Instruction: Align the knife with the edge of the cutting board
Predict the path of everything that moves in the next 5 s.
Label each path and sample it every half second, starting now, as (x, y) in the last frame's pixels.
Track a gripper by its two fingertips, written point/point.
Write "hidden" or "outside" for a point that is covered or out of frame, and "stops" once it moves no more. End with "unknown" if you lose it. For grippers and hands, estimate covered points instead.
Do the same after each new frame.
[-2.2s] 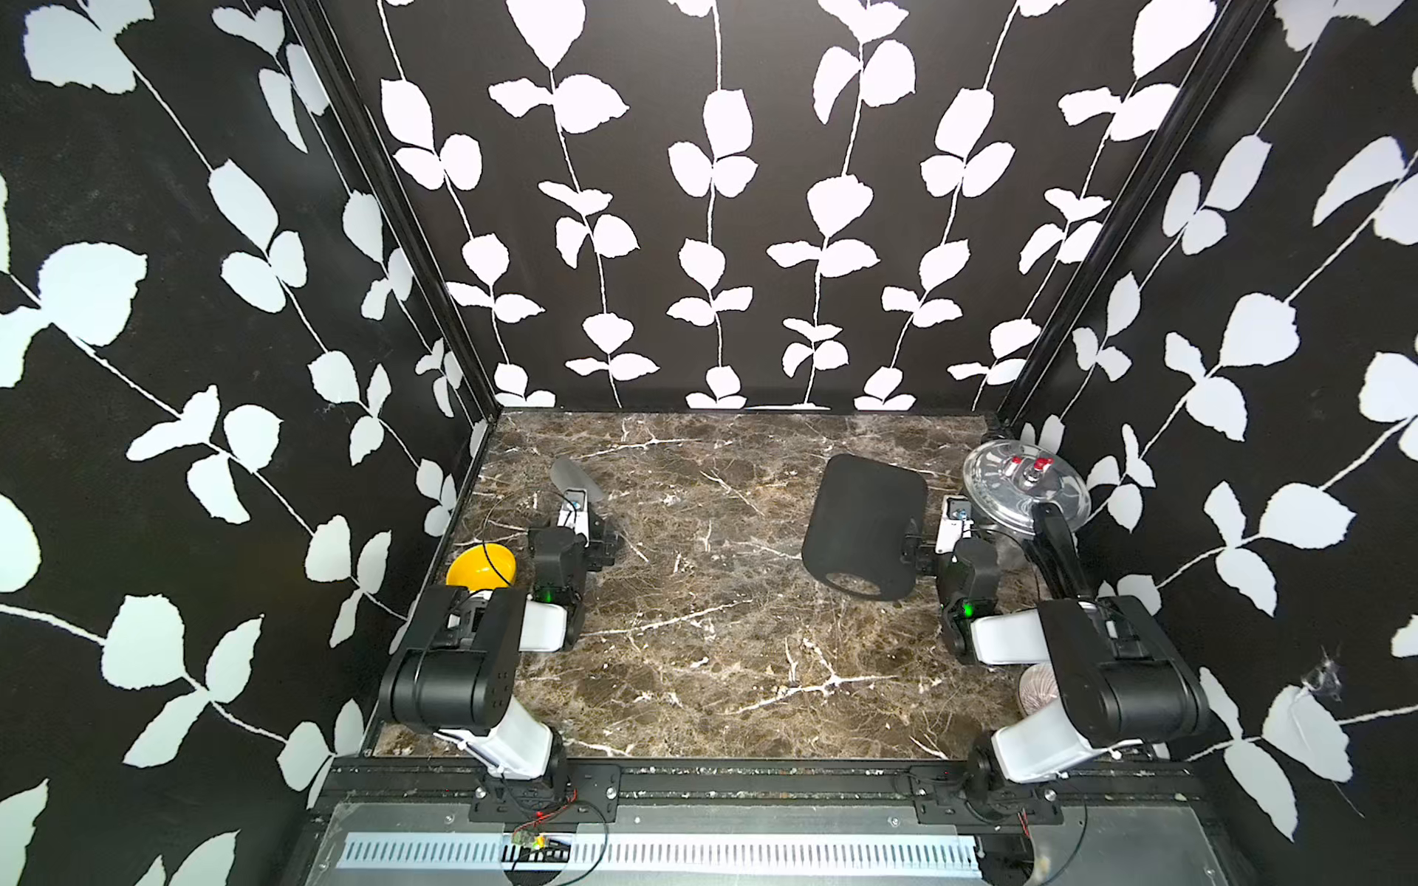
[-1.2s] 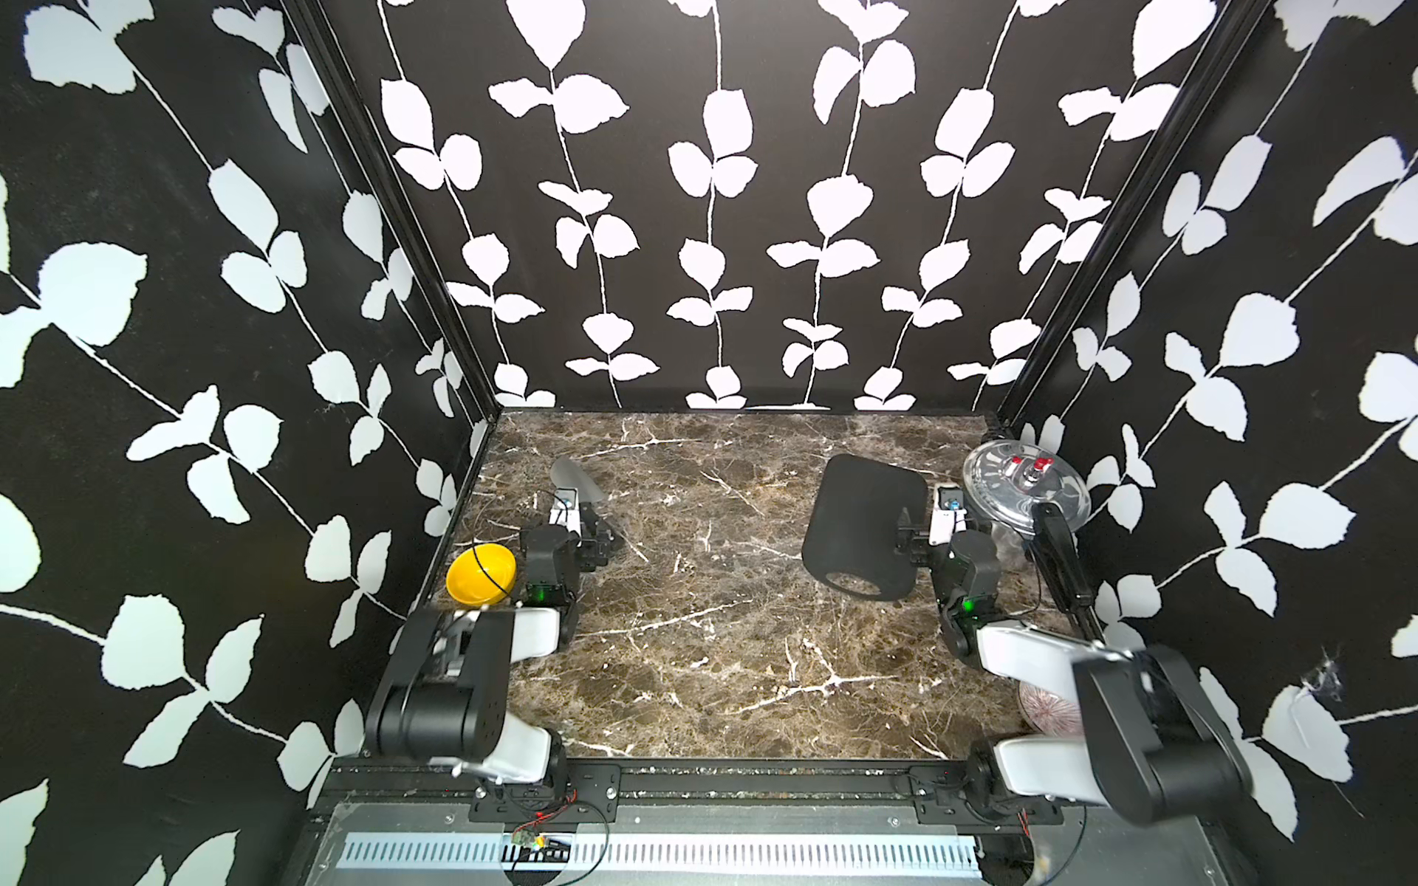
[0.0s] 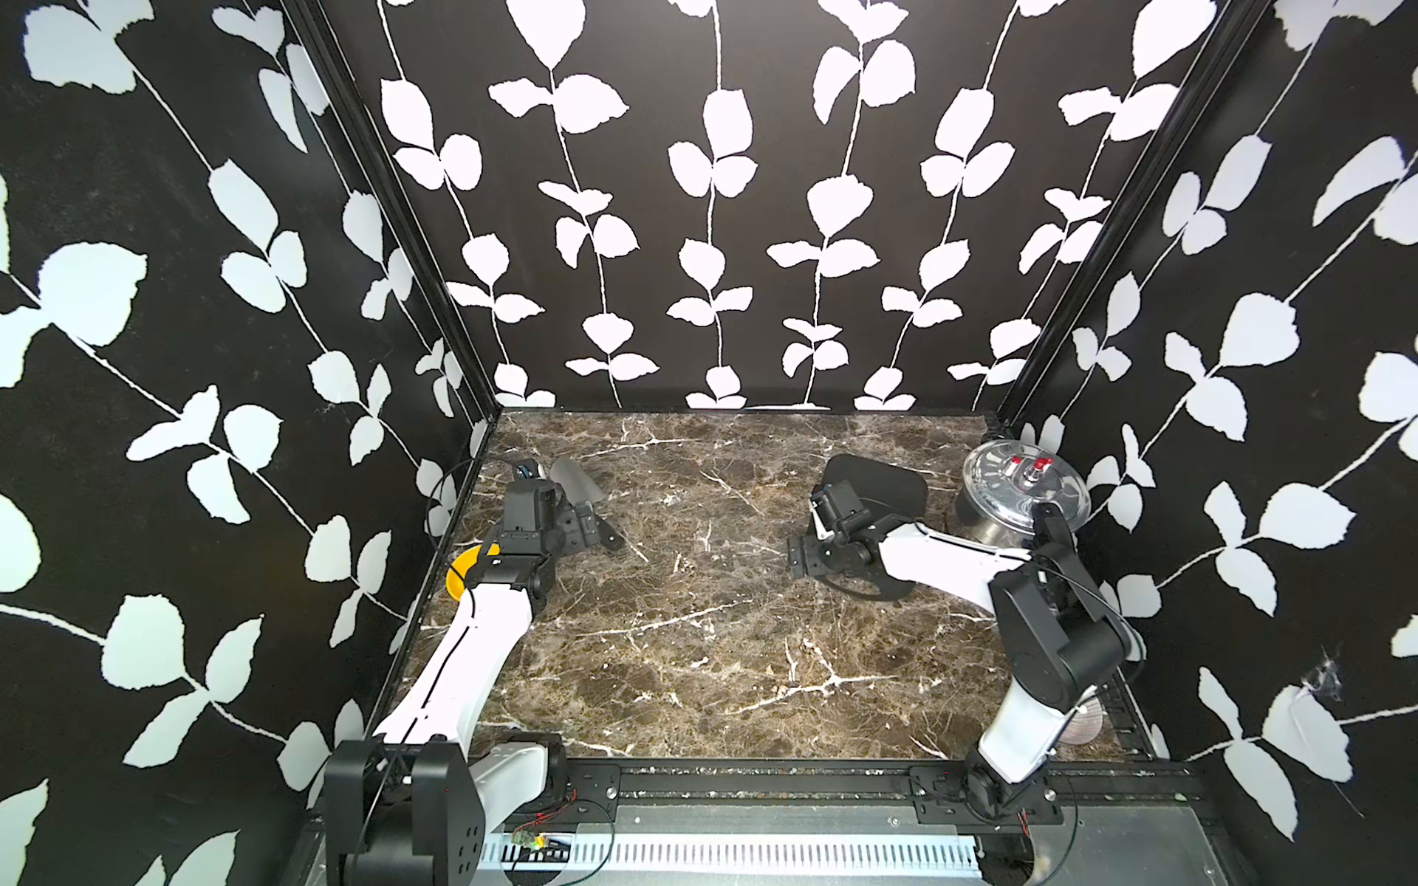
black cutting board: (864, 527) (849, 535) (808, 552) (789, 556) (791, 556) (793, 556) (768, 568) (743, 575) stops
left gripper: (603, 536)/(589, 516) (598, 541)/(588, 519) (613, 549)/(605, 526) (672, 576)/(666, 549) (746, 602)/(740, 576) (754, 578)/(745, 554) (724, 559)/(718, 539) (704, 564)/(699, 541) (690, 552)/(685, 531) (639, 521)/(643, 502) (581, 519)/(607, 501)
right gripper: (793, 571)/(793, 547) (765, 593)/(765, 571) (711, 574)/(710, 552) (746, 521)/(749, 499) (821, 504)/(825, 484) (823, 524)/(826, 504) (812, 559)/(817, 536) (789, 570)/(794, 548) (785, 565)/(790, 542) (776, 550)/(781, 526) (753, 551)/(754, 526)

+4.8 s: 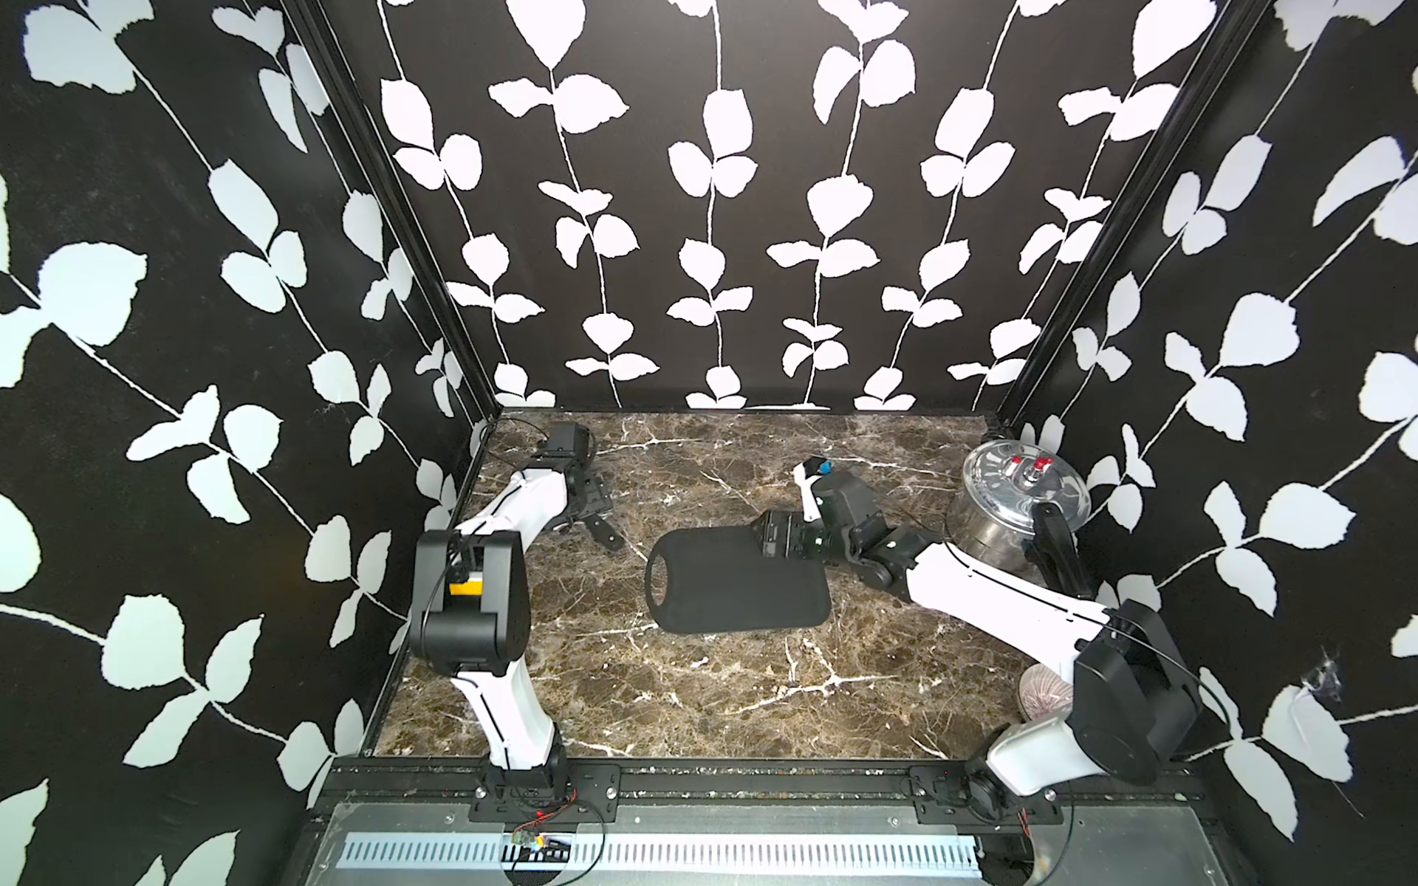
cleaver knife with black handle: (583, 498) (583, 498) (583, 501) (585, 501) (606, 509) (699, 552) (786, 603) (807, 608) stops
left gripper: (585, 518)/(607, 501) (574, 521)/(607, 501) (581, 518)/(600, 509) (583, 518)/(603, 509) (603, 527)/(623, 520) (690, 574)/(710, 570) (774, 637)/(794, 634) (796, 644)/(816, 640) (797, 642)/(820, 638) stops
right gripper: (756, 547)/(758, 523) (749, 556)/(749, 532) (753, 558)/(753, 534) (766, 560)/(768, 536) (785, 573)/(789, 546) (830, 583)/(839, 557) (868, 609)/(874, 585) (878, 626)/(882, 602) stops

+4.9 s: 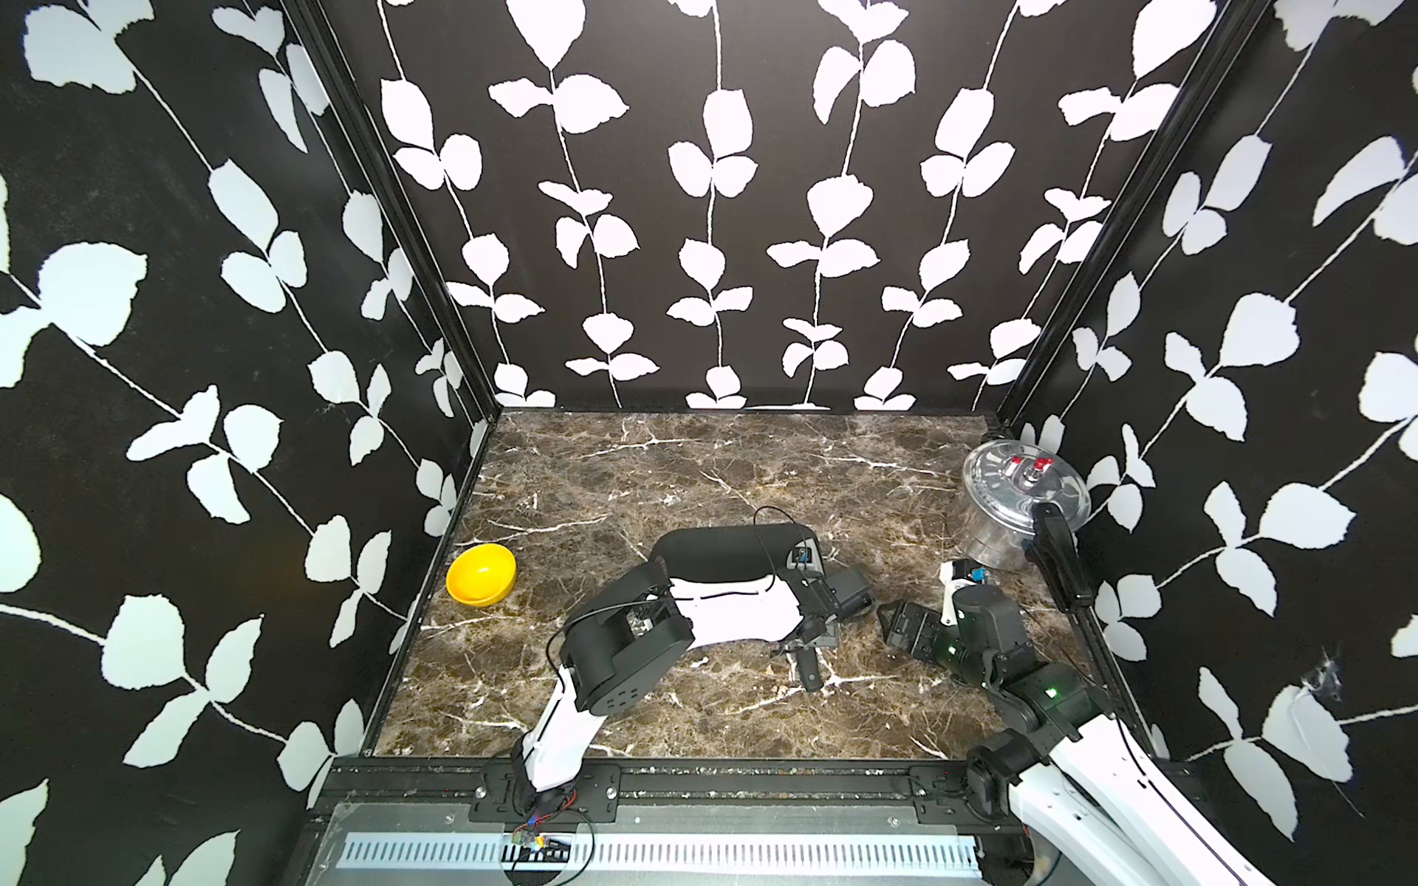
left gripper: (791, 642)/(829, 638) (789, 640)/(829, 636) (789, 638)/(829, 633) (787, 634)/(829, 630) (787, 633)/(829, 629) (787, 632)/(829, 627) (719, 584)/(750, 573) (649, 553)/(670, 539) (594, 556)/(607, 545) stops
right gripper: (882, 633)/(884, 609) (879, 633)/(882, 609) (877, 631)/(880, 607) (875, 631)/(878, 607) (875, 631)/(877, 607) (875, 631)/(877, 607) (886, 612)/(890, 586) (900, 589)/(907, 563) (917, 567)/(924, 543) (909, 562)/(916, 540) (904, 558)/(911, 538)

